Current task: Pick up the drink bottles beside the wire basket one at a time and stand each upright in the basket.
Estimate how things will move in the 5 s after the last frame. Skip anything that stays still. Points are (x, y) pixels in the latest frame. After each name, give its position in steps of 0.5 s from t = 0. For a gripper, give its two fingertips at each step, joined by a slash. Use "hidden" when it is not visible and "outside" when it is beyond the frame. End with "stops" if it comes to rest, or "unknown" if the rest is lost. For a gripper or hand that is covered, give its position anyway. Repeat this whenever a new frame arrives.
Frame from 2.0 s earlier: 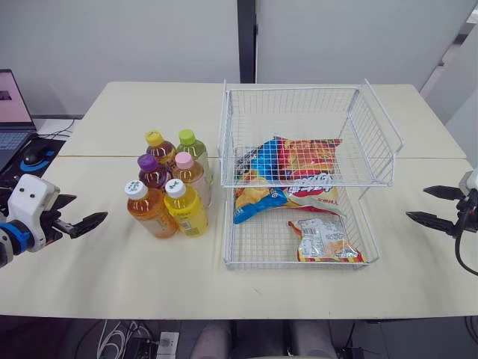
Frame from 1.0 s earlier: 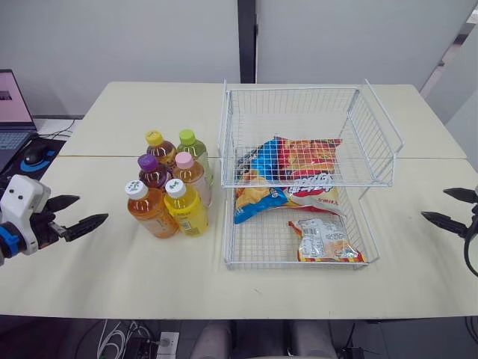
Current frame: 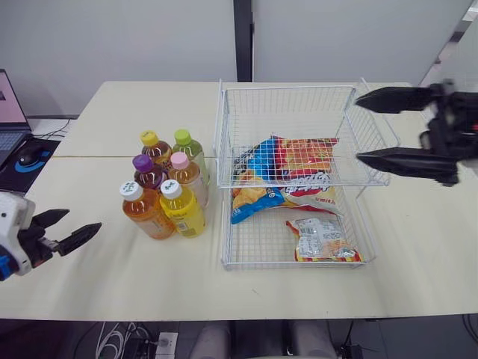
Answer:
orange tea bottle with white cap: (151, 211) (151, 211) (151, 211) (151, 211) (151, 211) (151, 210) (111, 187) (87, 105) (181, 77) (303, 67) (328, 72)
left gripper: (70, 210)/(102, 224) (69, 212)/(105, 227) (85, 193)/(122, 207) (106, 172)/(146, 182) (126, 173)/(154, 183) (136, 176)/(155, 182) (94, 144)/(111, 151) (57, 35)/(74, 44) (173, 8)/(187, 15) (326, 4)/(336, 11) (332, 3)/(342, 7)
right gripper: (354, 102)/(356, 156) (311, 129)/(321, 181) (301, 134)/(316, 186) (297, 135)/(314, 188) (299, 134)/(314, 187) (300, 134)/(314, 187) (302, 129)/(315, 181) (316, 116)/(323, 168) (345, 109)/(342, 158) (377, 105)/(363, 150) (390, 100)/(370, 144)

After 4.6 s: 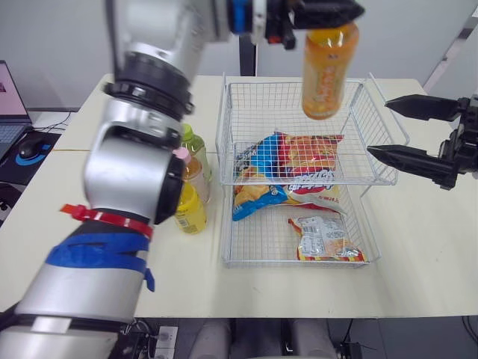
orange tea bottle with white cap: (328, 64) (328, 74) (329, 84) (329, 92) stops
iced tea bottle with purple cap: (158, 182) (158, 182) (158, 182) (158, 182) (158, 182) (158, 182) (158, 182) (158, 182) (154, 181) (116, 128) (160, 62)
left gripper: (356, 4)/(365, 10) (326, 2)/(336, 7) (295, 1)/(307, 3) (236, 10)/(253, 14) (87, 71)/(120, 92) (61, 160)/(98, 169) (119, 146)/(153, 152) (137, 148)/(159, 151) (141, 147)/(158, 152) (92, 75)/(110, 82) (144, 14)/(160, 19)
right gripper: (384, 104)/(367, 148) (391, 99)/(371, 143) (399, 93)/(376, 137) (398, 90)/(375, 135) (364, 95)/(354, 146) (333, 104)/(332, 155) (322, 106)/(324, 159) (320, 108)/(322, 161) (322, 107)/(324, 161) (340, 96)/(337, 147) (372, 85)/(361, 133)

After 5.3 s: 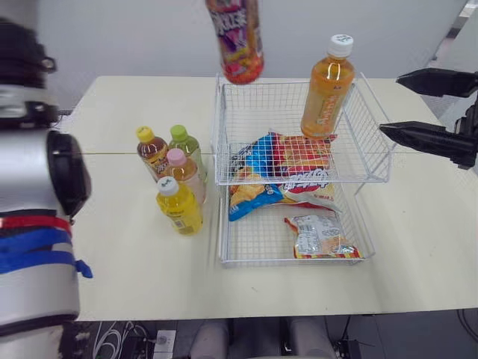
orange tea bottle with white cap: (328, 91) (328, 92) (337, 96) stops
iced tea bottle with purple cap: (235, 28) (285, 83) (298, 87) stops
iced tea bottle with yellow cap: (157, 156) (157, 156) hidden hidden hidden hidden (157, 155) (159, 155) (160, 155) (160, 155) (148, 141)
left gripper: (235, 0)/(248, 0) (299, 27)/(309, 38) (310, 32)/(322, 42) (280, 24)/(305, 41) (187, 65)/(214, 83) (94, 105)/(123, 125) (37, 134)/(68, 154) (79, 131)/(115, 144) (116, 127)/(151, 135) (136, 122)/(167, 127) (138, 105)/(153, 109)
right gripper: (396, 80)/(379, 127) (402, 86)/(380, 133) (409, 84)/(385, 129) (407, 83)/(383, 128) (381, 90)/(364, 138) (355, 97)/(346, 149) (333, 102)/(330, 156) (324, 101)/(322, 154) (319, 103)/(318, 156) (324, 103)/(321, 158) (330, 99)/(326, 153)

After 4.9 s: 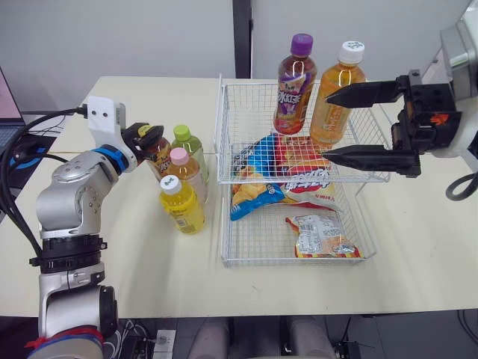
iced tea bottle with yellow cap: (158, 155) (120, 104) (133, 63) (223, 37) (241, 70) (247, 85) (248, 86) (248, 86) (251, 88) stops
left gripper: (149, 123)/(164, 126) (107, 52)/(124, 60) (124, 7)/(141, 15) (228, 0)/(241, 0) (252, 17)/(264, 23) (252, 26)/(270, 43) (214, 10)/(239, 18) (111, 13)/(147, 22) (77, 111)/(113, 130) (115, 185)/(148, 204) (150, 168)/(187, 179)
right gripper: (325, 99)/(321, 154) (345, 99)/(338, 150) (364, 99)/(352, 148) (379, 101)/(363, 148) (387, 101)/(367, 146) (394, 95)/(372, 141) (397, 91)/(374, 136) (389, 91)/(368, 140) (353, 110)/(346, 163) (320, 129)/(327, 183) (315, 130)/(324, 181)

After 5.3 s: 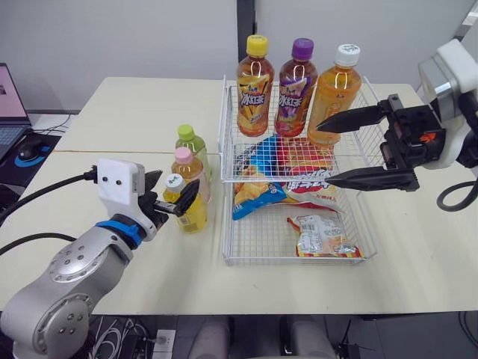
orange tea bottle with white cap: (333, 99) (333, 99) (333, 99) (333, 99) (331, 99) (327, 97) (323, 96) (321, 96) (320, 96) (321, 96) (329, 97)
iced tea bottle with purple cap: (295, 91) (295, 91) (295, 91) (295, 91) (294, 91) (289, 91) (285, 91) (284, 91) (282, 91) (284, 91) (294, 91)
iced tea bottle with yellow cap: (254, 90) (254, 90) (254, 90) (253, 89) (251, 89) (249, 89) (247, 89) (245, 89) (243, 89) (245, 89) (255, 89)
yellow drink bottle with white cap: (184, 204) (180, 206) (155, 180) (158, 102) (239, 82) (293, 105) (328, 121) (326, 121) (325, 121) (326, 121) (333, 123)
left gripper: (162, 171)/(199, 179) (171, 174)/(190, 178) (140, 136)/(158, 143) (139, 34)/(157, 42) (240, 12)/(255, 14) (311, 47)/(323, 56) (347, 63)/(359, 80) (315, 41)/(330, 68) (263, 27)/(283, 62) (107, 73)/(139, 99) (106, 151)/(137, 169)
right gripper: (315, 129)/(325, 180) (319, 124)/(327, 178) (329, 116)/(335, 170) (348, 111)/(348, 162) (369, 111)/(363, 159) (392, 113)/(380, 160) (410, 112)/(393, 158) (418, 106)/(398, 153) (419, 101)/(399, 149) (380, 100)/(373, 159) (337, 117)/(339, 173)

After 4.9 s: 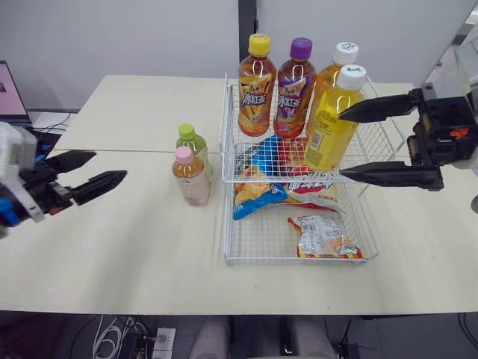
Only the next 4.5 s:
iced tea bottle with purple cap: (294, 91) (292, 91) (292, 91) (293, 91) (293, 91) (286, 90) stops
iced tea bottle with yellow cap: (255, 89) (255, 89) (255, 89) (255, 89) (254, 89) (248, 88) stops
peach drink bottle with pink cap: (190, 178) (190, 178) (190, 178) (157, 137) (146, 97) (219, 60) (253, 75) (278, 103) (288, 114) (288, 114)
left gripper: (96, 153)/(128, 172) (167, 141)/(199, 152) (178, 147)/(202, 152) (140, 92)/(163, 99) (127, 42)/(149, 49) (215, 7)/(232, 8) (261, 21)/(275, 26) (296, 46)/(308, 59) (267, 36)/(281, 48) (196, 0)/(214, 7)
right gripper: (338, 117)/(339, 172) (331, 120)/(337, 177) (331, 120)/(338, 177) (338, 113)/(343, 169) (346, 106)/(349, 161) (357, 102)/(356, 157) (371, 100)/(367, 153) (386, 98)/(378, 150) (389, 102)/(380, 157) (384, 111)/(376, 170)

